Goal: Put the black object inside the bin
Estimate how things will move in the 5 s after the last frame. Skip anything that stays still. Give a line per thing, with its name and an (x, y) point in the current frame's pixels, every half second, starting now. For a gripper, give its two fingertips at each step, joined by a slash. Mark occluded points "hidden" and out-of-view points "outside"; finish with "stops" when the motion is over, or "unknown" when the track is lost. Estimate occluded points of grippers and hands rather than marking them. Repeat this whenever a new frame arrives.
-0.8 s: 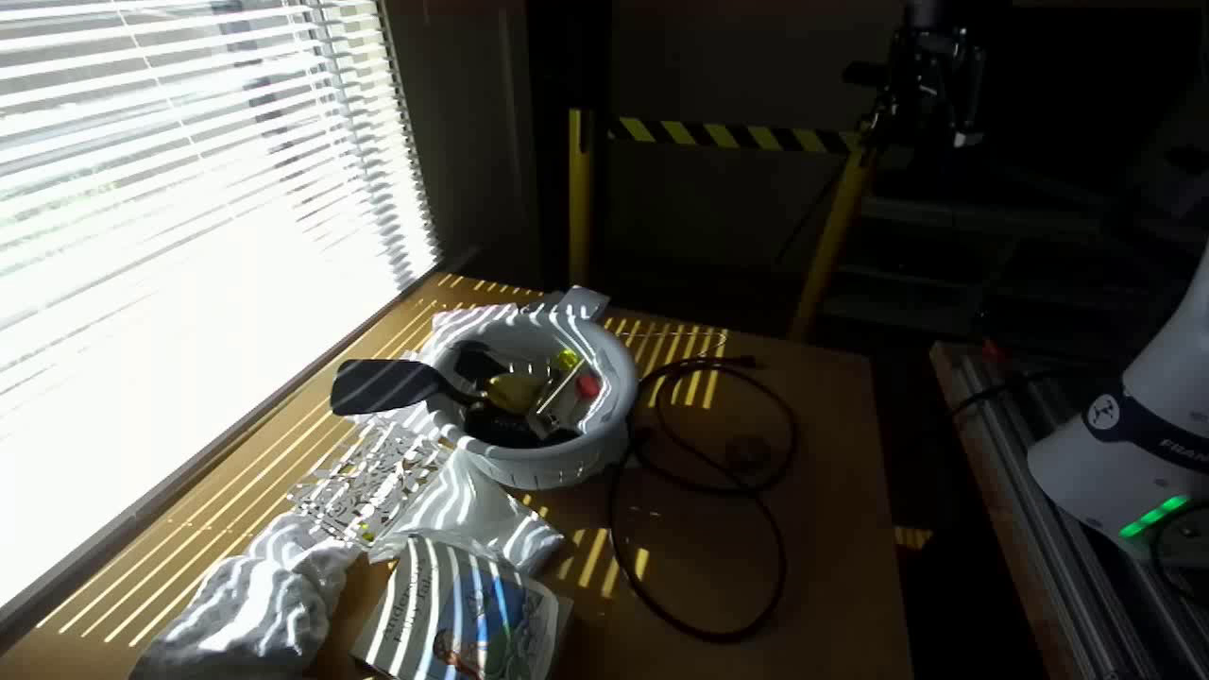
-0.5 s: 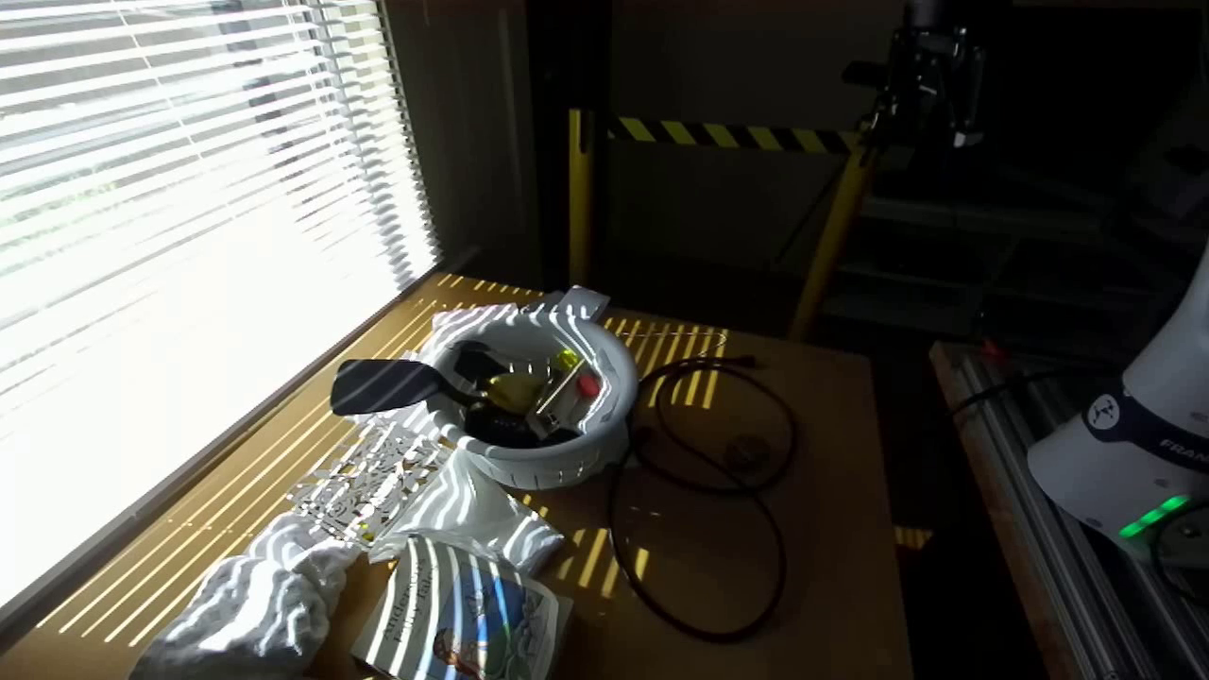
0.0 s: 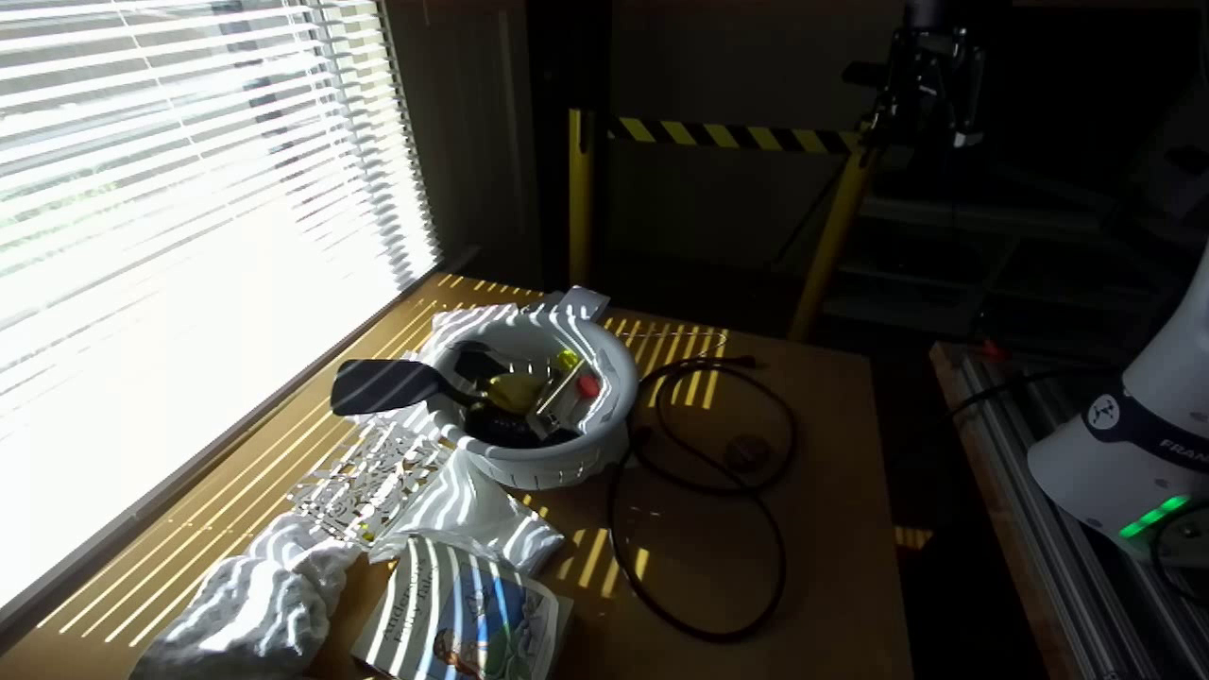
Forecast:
small dark round object: (748, 455) (748, 455) (748, 455) (748, 455) (748, 455) (748, 455) (748, 455) (748, 455) (748, 455) (748, 455) (747, 420)
robot gripper: (882, 151)/(954, 166) (844, 206)/(909, 230) (814, 258)/(873, 287) (788, 309)/(842, 341) (766, 348)/(814, 389) (760, 381)/(803, 428) (760, 407)/(799, 453) (750, 404)/(787, 450) (746, 422)/(773, 464) (743, 441)/(758, 477) (742, 410)/(756, 440)

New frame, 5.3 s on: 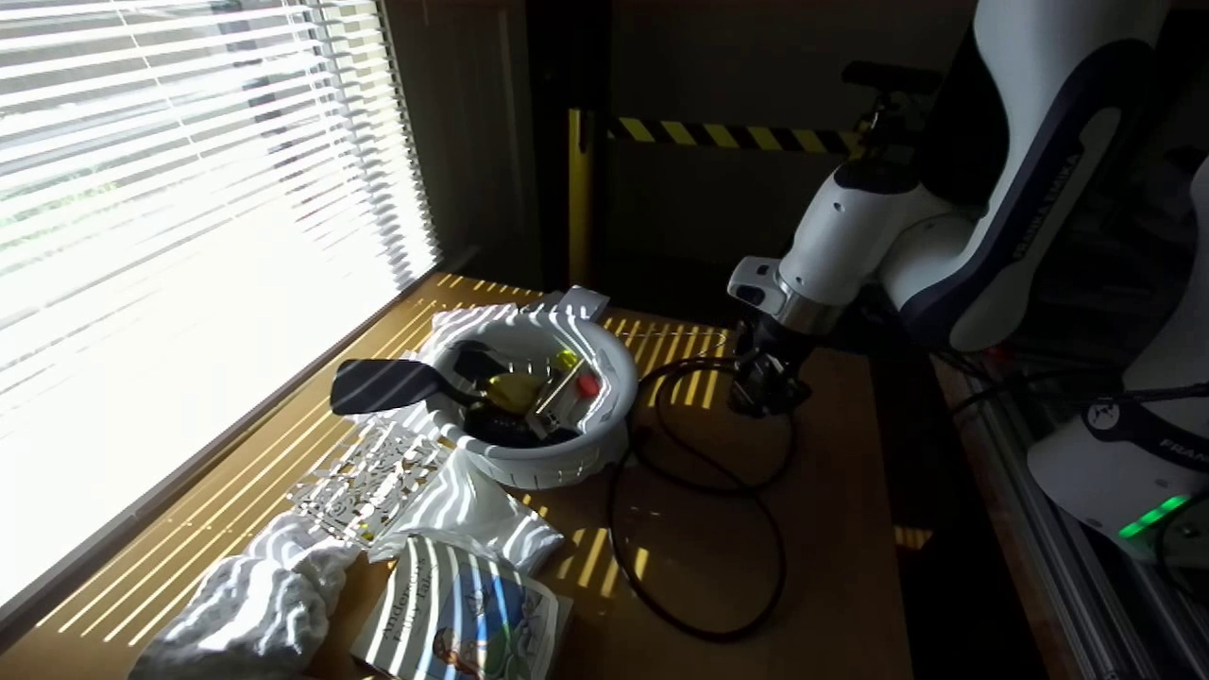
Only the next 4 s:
small dark round object: (746, 395) (700, 322) (676, 289) (676, 278) (668, 279) (646, 270) (619, 291) (603, 349) (589, 399)
robot gripper: (742, 387)/(756, 414) (695, 315)/(717, 343) (676, 278)/(699, 306) (674, 268)/(695, 299) (668, 268)/(684, 300) (647, 258)/(659, 289) (625, 273)/(634, 305) (621, 281)/(633, 314) (618, 287)/(631, 321)

